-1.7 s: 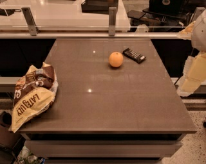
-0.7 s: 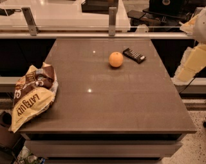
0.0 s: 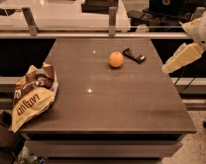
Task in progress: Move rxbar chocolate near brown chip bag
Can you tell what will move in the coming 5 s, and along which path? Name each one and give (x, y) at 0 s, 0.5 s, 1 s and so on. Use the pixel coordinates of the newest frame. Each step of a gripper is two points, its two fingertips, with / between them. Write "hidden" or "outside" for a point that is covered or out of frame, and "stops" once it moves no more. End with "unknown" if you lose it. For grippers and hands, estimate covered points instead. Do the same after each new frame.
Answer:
robot gripper with cream fingers: (164, 70)/(182, 26) (152, 67)/(175, 33) (147, 65)/(171, 36) (145, 64)/(169, 37) (143, 63)/(166, 40) (140, 62)/(162, 43) (136, 62)/(158, 45) (133, 62)/(152, 47) (130, 62)/(148, 48) (127, 63)/(146, 49) (125, 63)/(144, 50)

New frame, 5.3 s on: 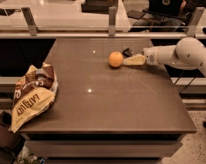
robot gripper with cream fingers: (124, 62)/(143, 50) (127, 59)/(142, 50) (129, 57)/(140, 50) (132, 56)/(136, 51) stops

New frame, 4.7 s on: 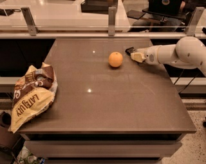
black chocolate rxbar: (135, 55) (135, 55) (135, 55) (137, 52) (140, 49) (141, 46) (144, 43) (144, 44) (140, 48) (135, 53) (131, 58)
robot gripper with cream fingers: (132, 56)/(135, 51) (132, 56)/(135, 51) (132, 56)/(135, 51) (133, 53)/(137, 49) (136, 50)/(140, 45) (138, 47)/(141, 43) (140, 44)/(144, 39) (140, 45)/(144, 40) (135, 50)/(140, 44) (131, 55)/(135, 48) (126, 60)/(131, 52)

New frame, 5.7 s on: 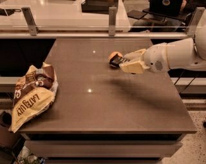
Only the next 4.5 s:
black chocolate rxbar: (125, 63) (118, 68) (113, 71) (107, 76) (102, 78) (96, 80) (95, 80) (93, 83) (94, 94) (95, 105)
robot gripper with cream fingers: (121, 67)/(125, 57) (114, 71)/(118, 61) (108, 75)/(112, 65) (103, 78)/(106, 69) (97, 81)/(101, 71) (92, 83)/(95, 73) (90, 83)/(93, 73) (88, 86)/(91, 75) (89, 93)/(94, 70) (90, 99)/(97, 65)

